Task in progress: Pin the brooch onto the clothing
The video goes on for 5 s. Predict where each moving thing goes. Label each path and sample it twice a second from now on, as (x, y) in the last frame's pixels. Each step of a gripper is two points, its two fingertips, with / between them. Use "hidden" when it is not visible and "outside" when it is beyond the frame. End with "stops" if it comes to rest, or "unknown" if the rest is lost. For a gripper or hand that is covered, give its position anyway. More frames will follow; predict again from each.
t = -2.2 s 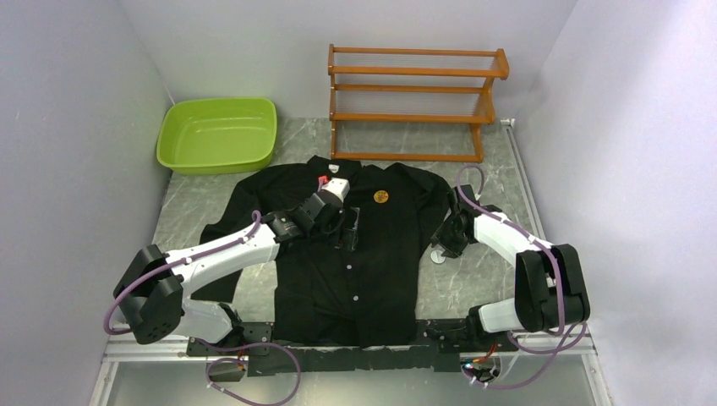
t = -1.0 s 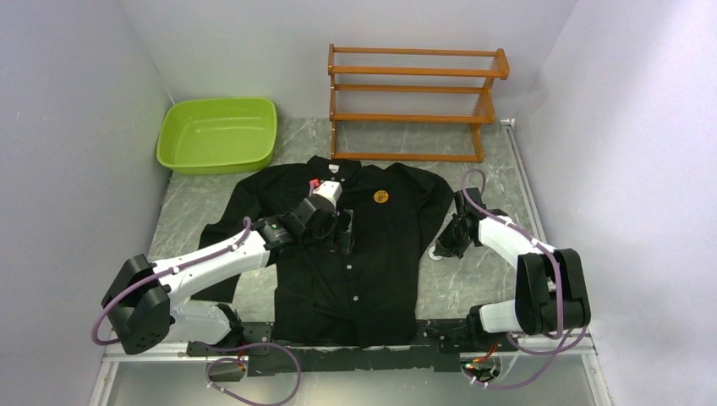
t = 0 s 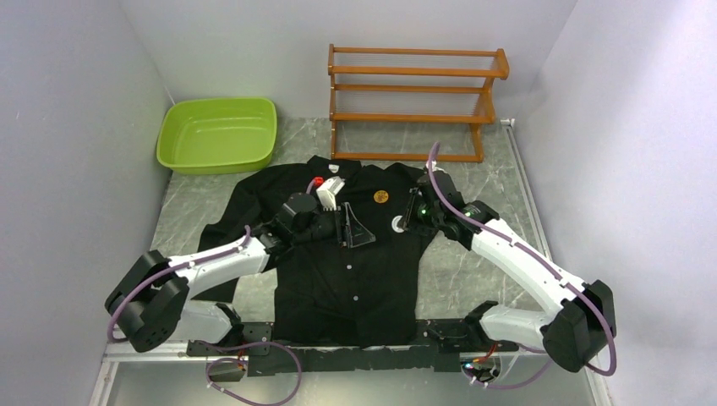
round white brooch: (399, 224) (395, 226) (390, 227) (386, 229) (386, 230) (385, 230) (372, 229) (357, 229) (350, 237) stops
robot's left gripper: (364, 236)/(374, 237) (378, 235)/(384, 236) (382, 233)/(386, 234) (377, 230)/(383, 231) (377, 228)/(383, 229) (381, 230)/(381, 230) (378, 228)/(378, 228) (349, 228)/(349, 228) (342, 238)/(342, 238) stops
robot's right gripper: (400, 223)/(400, 223) (388, 228)/(389, 228) (387, 229)/(387, 229) (387, 230)/(387, 230) (386, 230)/(386, 230) (385, 230)/(388, 231) (375, 226)/(402, 229) (387, 218)/(406, 219) (371, 226)/(378, 221) (358, 241)/(359, 237) (353, 241)/(353, 240)

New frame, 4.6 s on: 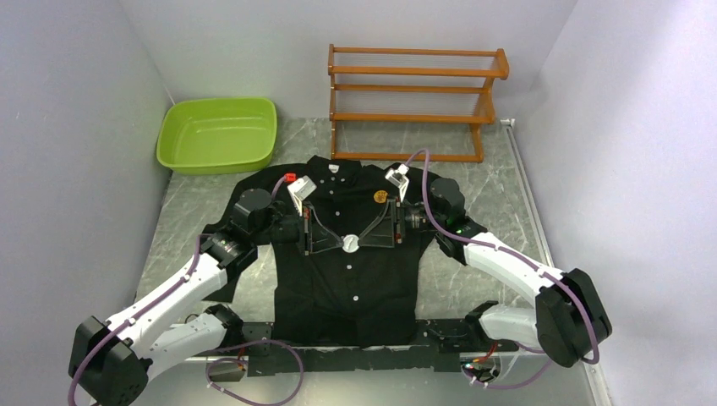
round white brooch: (351, 242) (351, 239) (353, 232) (358, 217) (362, 208) (365, 203) (366, 202) (365, 202) (362, 209) (358, 237) (361, 242)
robot's left gripper: (342, 242)/(342, 242) (342, 242)/(342, 242) (335, 234)/(344, 245) (344, 224)/(347, 231) (364, 220)/(365, 224) (369, 211)/(371, 216) (365, 208)/(367, 214) (366, 208)/(366, 208) (361, 212)/(361, 212) (353, 240)/(353, 240) (358, 248)/(358, 248)
robot's right gripper: (357, 242)/(359, 237) (353, 241)/(353, 241) (357, 230)/(357, 230) (360, 216)/(360, 216) (366, 205)/(366, 205) (369, 201)/(369, 201) (369, 201)/(369, 201) (369, 201)/(369, 201) (364, 217)/(368, 212) (366, 240)/(371, 229) (364, 243)/(366, 236)

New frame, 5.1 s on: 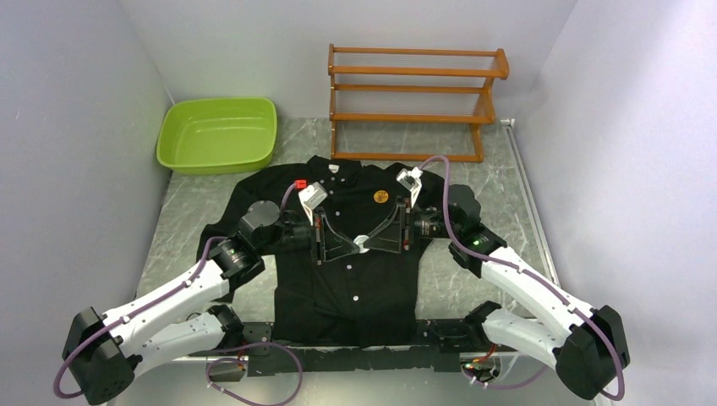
robot's left gripper: (358, 247)/(358, 247) (359, 247)/(359, 247) (360, 243)/(360, 243) (360, 248)/(360, 248) (360, 250)/(360, 250) (359, 248)/(359, 248) (360, 249)/(360, 249) (360, 245)/(360, 245) (360, 253)/(360, 253) (359, 260)/(359, 260) (359, 262)/(359, 262)
robot's right gripper: (363, 243)/(365, 238) (364, 241)/(365, 238) (365, 237)/(366, 236) (363, 237)/(371, 229) (364, 247)/(367, 239) (364, 242)/(364, 242) (365, 244)/(365, 243) (366, 237)/(366, 237) (367, 227)/(376, 224) (366, 249)/(368, 241) (365, 251)/(365, 250)

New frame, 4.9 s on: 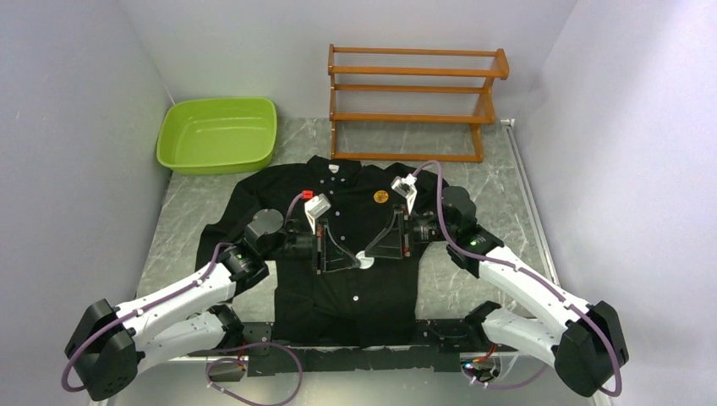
round white brooch: (364, 259) (367, 241) (367, 231) (366, 229) (366, 234) stops
robot's left gripper: (360, 262)/(360, 262) (351, 251)/(357, 265) (361, 240)/(364, 246) (369, 232)/(369, 232) (366, 237)/(366, 237) (365, 237)/(367, 241) (366, 238)/(367, 240) stops
robot's right gripper: (365, 252)/(365, 249) (370, 235)/(370, 235) (372, 224)/(372, 224) (371, 222)/(371, 222) (366, 226)/(367, 225) (369, 227)/(369, 227) (368, 227)/(368, 227) (364, 237)/(369, 229) (365, 240)/(368, 236) (373, 232)/(375, 231) (367, 240)/(375, 232)

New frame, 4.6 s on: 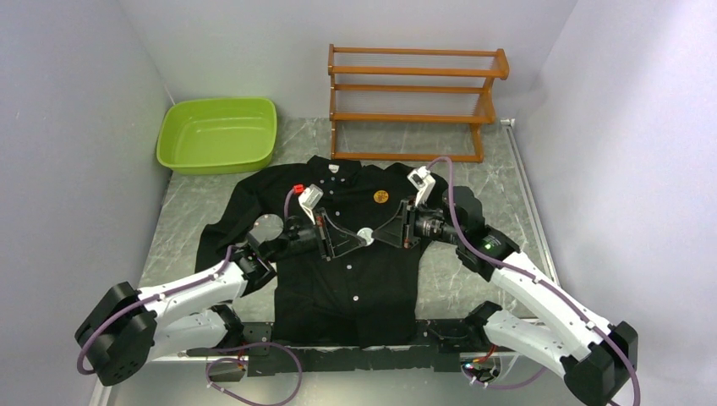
round white brooch: (365, 236) (365, 238) (364, 240) (363, 243) (362, 247) (362, 249) (361, 250) (361, 250) (360, 247) stops
robot's left gripper: (365, 241)/(365, 241) (365, 244)/(365, 244) (364, 244)/(364, 244) (363, 249)/(363, 249) (362, 251)/(362, 251) (362, 253)/(362, 253) (361, 253)/(361, 253) (357, 255)/(357, 255) (358, 252)/(358, 252) stops
robot's right gripper: (373, 232)/(377, 231) (366, 240)/(373, 233) (367, 237)/(367, 237) (363, 246)/(368, 240) (362, 251)/(364, 243) (361, 249)/(362, 247) (360, 249)/(360, 248) (358, 257)/(359, 249) (368, 260)/(373, 239) (361, 241)/(361, 236) (359, 245)/(358, 240)

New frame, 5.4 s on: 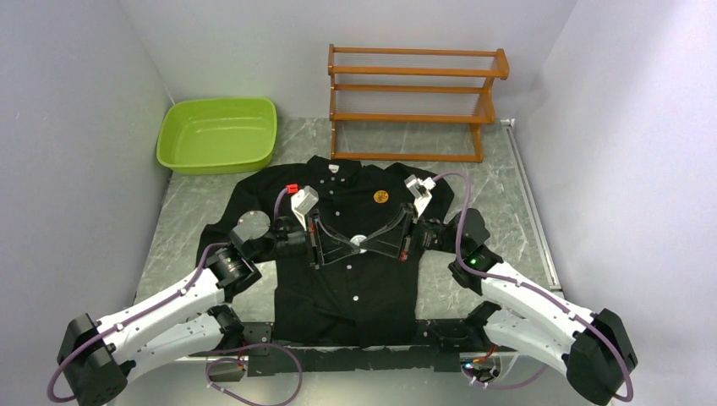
round white brooch: (358, 243) (353, 239) (346, 253) (351, 240) (339, 233) (326, 223) hidden (337, 220) (334, 221) stops
robot's left gripper: (359, 247)/(359, 247) (353, 244)/(353, 244) (346, 257)/(346, 257) (352, 245)/(352, 245) (334, 237)/(334, 237) (323, 224)/(323, 224) (328, 217)/(328, 217) stops
robot's right gripper: (359, 243)/(359, 242) (354, 239)/(355, 238) (348, 257)/(348, 257) (360, 279)/(366, 254) (359, 244)/(376, 229) (345, 220)/(358, 223) (334, 220)/(341, 226) (332, 223)/(334, 226) stops

